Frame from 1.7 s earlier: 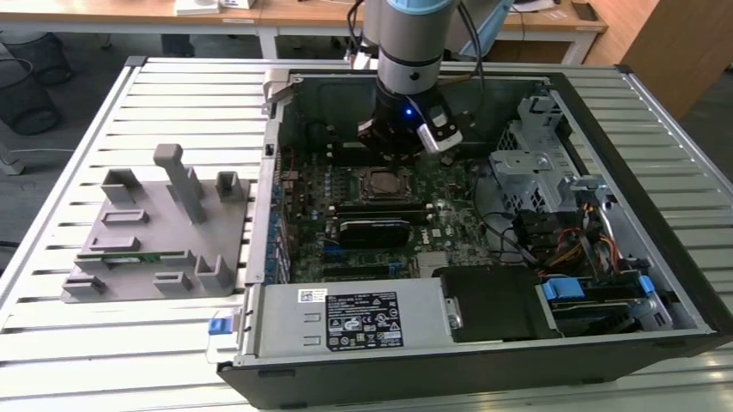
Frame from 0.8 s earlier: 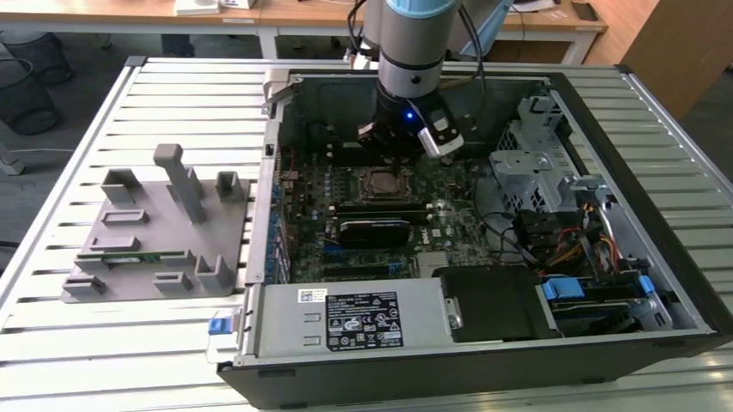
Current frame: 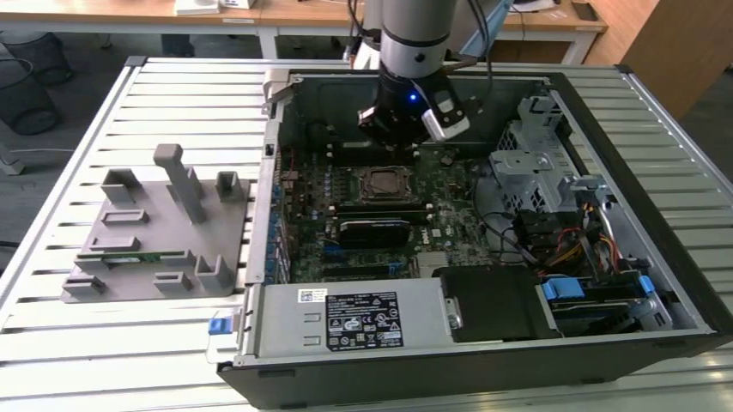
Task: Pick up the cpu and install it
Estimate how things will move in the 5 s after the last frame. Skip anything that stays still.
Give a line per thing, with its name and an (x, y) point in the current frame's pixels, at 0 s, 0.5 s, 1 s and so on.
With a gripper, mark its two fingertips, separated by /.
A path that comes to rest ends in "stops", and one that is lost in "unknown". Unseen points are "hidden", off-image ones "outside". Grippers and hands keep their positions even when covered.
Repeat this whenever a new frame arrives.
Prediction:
gripper: (396, 162)/(395, 162) (397, 153)/(397, 153) (398, 155)/(398, 155) (399, 163)/(399, 163) (400, 168)/(400, 168) (401, 173)/(400, 173) (401, 178)/(400, 178) (397, 180)/(397, 180) (387, 182)/(387, 182) (384, 187)/(383, 187) (379, 189)/(378, 189)

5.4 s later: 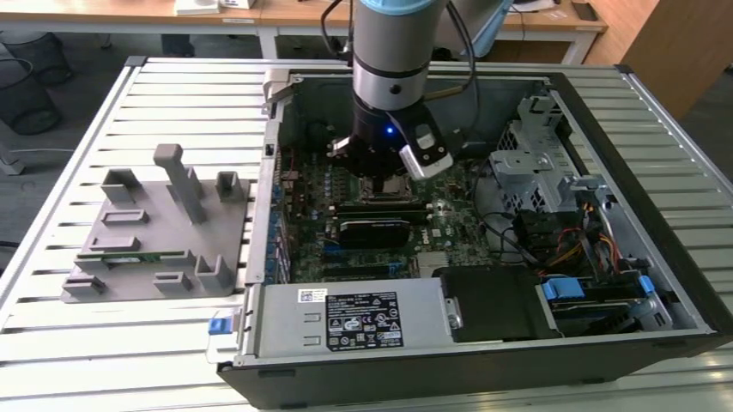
gripper: (377, 192)/(376, 192) (374, 195)/(374, 195) (374, 197)/(373, 197) (373, 196)/(373, 196) (373, 198)/(372, 198) (372, 200)/(372, 200) (372, 202)/(372, 203) (371, 204)/(370, 204) stops

